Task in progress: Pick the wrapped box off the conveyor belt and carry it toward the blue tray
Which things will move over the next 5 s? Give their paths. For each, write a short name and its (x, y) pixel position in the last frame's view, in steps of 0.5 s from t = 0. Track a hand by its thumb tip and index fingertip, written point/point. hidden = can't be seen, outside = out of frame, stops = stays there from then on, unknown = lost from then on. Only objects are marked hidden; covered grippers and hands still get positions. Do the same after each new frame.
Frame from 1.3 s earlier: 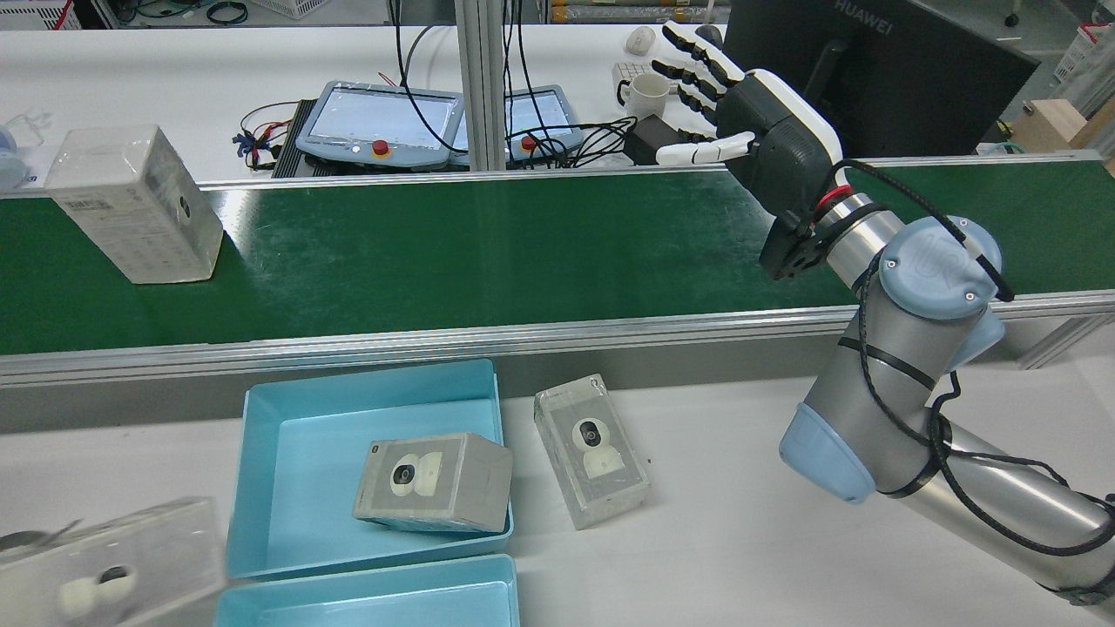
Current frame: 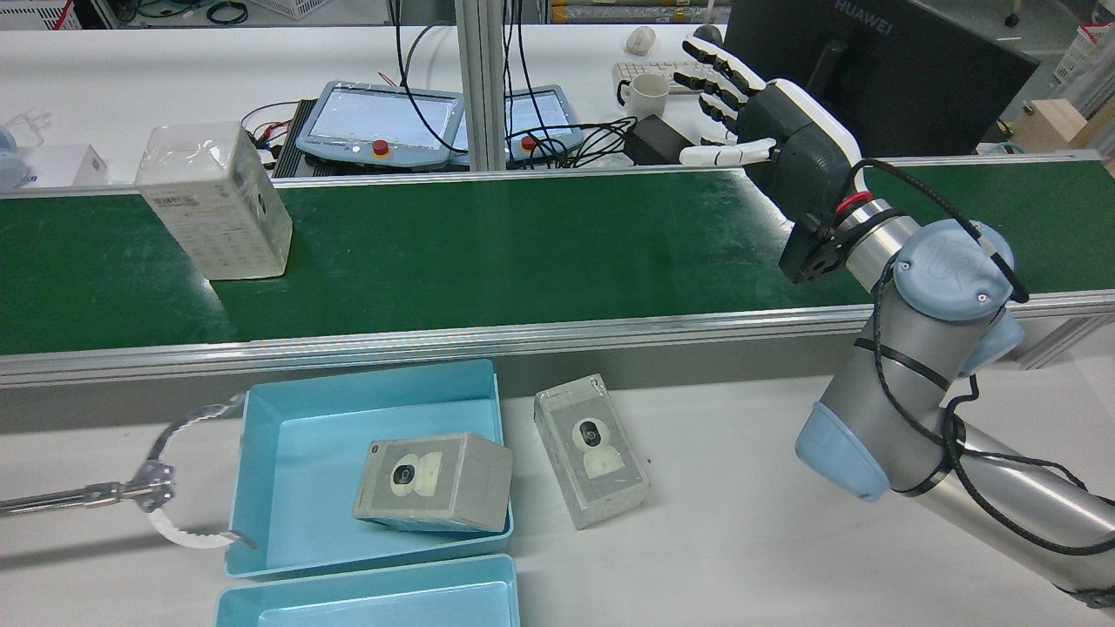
white wrapped box: (216, 200) (249, 198) (279, 197) (305, 196) (351, 194) (383, 193) (412, 192) (447, 191) (480, 189) (509, 188) (547, 187)
grey box with camera picture: (434, 482) (321, 461) (143, 427) hidden hidden hidden hidden hidden hidden hidden hidden
five-fingered robot hand: (681, 155)/(674, 75) (674, 170)/(665, 92) (669, 176)/(660, 101) (678, 172)/(669, 96) (690, 173)/(677, 94) (688, 184)/(673, 103) (683, 193)/(668, 112) (680, 198)/(666, 119) (671, 201)/(661, 123) (644, 193)/(639, 121) (603, 181)/(604, 116)

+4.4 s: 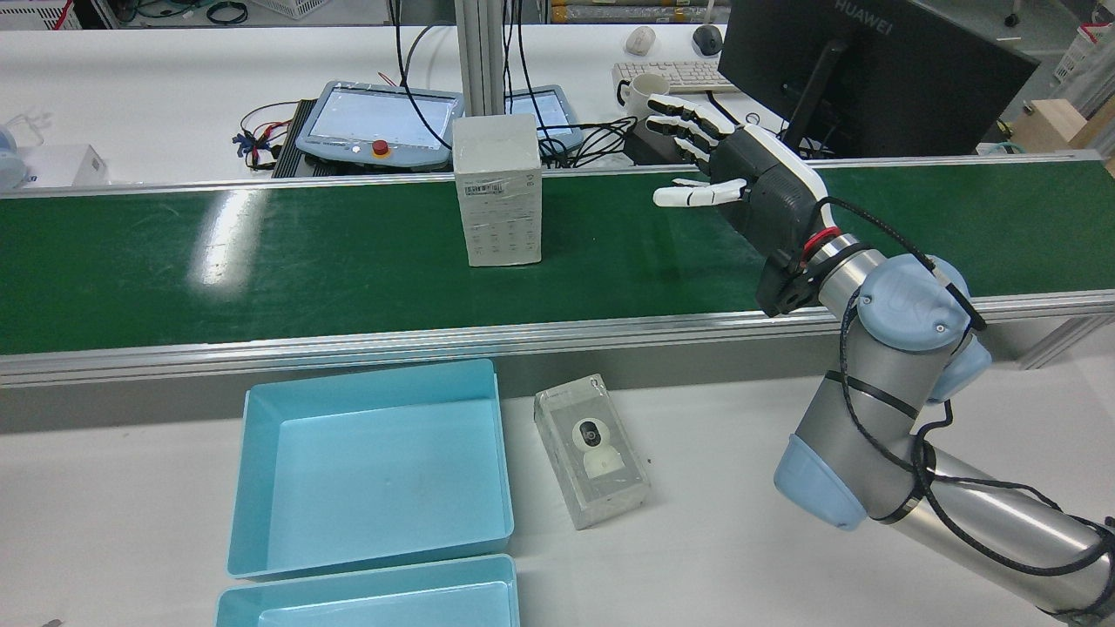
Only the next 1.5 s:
white wrapped box: (498, 188) (536, 187) (551, 193) (549, 204)
five-fingered robot hand: (655, 197)/(648, 122) (615, 185)/(614, 117) (579, 186)/(583, 126) (548, 197)/(556, 145)

